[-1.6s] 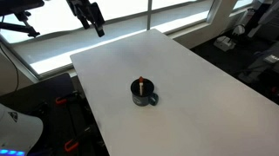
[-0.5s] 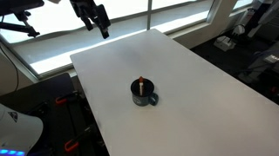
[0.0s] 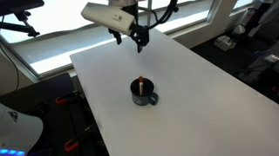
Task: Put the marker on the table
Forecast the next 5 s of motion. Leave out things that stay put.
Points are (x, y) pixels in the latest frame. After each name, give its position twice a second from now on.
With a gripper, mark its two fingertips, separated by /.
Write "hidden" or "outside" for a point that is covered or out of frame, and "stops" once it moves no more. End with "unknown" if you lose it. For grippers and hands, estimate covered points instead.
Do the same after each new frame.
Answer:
gripper: (139, 51)/(121, 44) (138, 48)/(119, 42) (145, 60)/(126, 53) (151, 76)/(134, 67) (150, 77)/(133, 69) (149, 81)/(132, 73) (146, 81)/(136, 76) (149, 83)/(134, 75) (148, 87)/(133, 77) (143, 86)/(137, 82) (141, 84)/(141, 84)

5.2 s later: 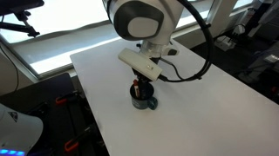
white marker with orange cap: (137, 90) (137, 91) (143, 89) (138, 91) (139, 91) (139, 91) (139, 91) (140, 90) stops
gripper: (141, 84)/(140, 84) (144, 87)/(135, 81) (147, 88)/(131, 78) (147, 88)/(132, 79) (146, 89)/(132, 80) (145, 89)/(134, 82) (144, 89)/(134, 82) (139, 86)/(139, 86) (142, 88)/(137, 85) (150, 92)/(135, 84) (152, 92)/(135, 84)

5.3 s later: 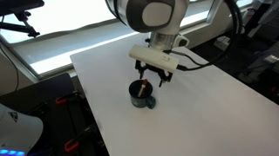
white marker with orange cap: (142, 89) (142, 89) (142, 89) (142, 89) (142, 89) (142, 89) (145, 85) (164, 70) (168, 71) (173, 72) (175, 72)
gripper: (160, 85)/(143, 78) (159, 78)/(142, 73) (154, 80)/(140, 76) (152, 83)/(141, 79) (148, 83)/(143, 81) (147, 83)/(144, 82) (150, 78)/(147, 77) (171, 59)/(168, 57) (194, 61)/(188, 60) (189, 62)/(184, 61) (179, 67)/(176, 65)

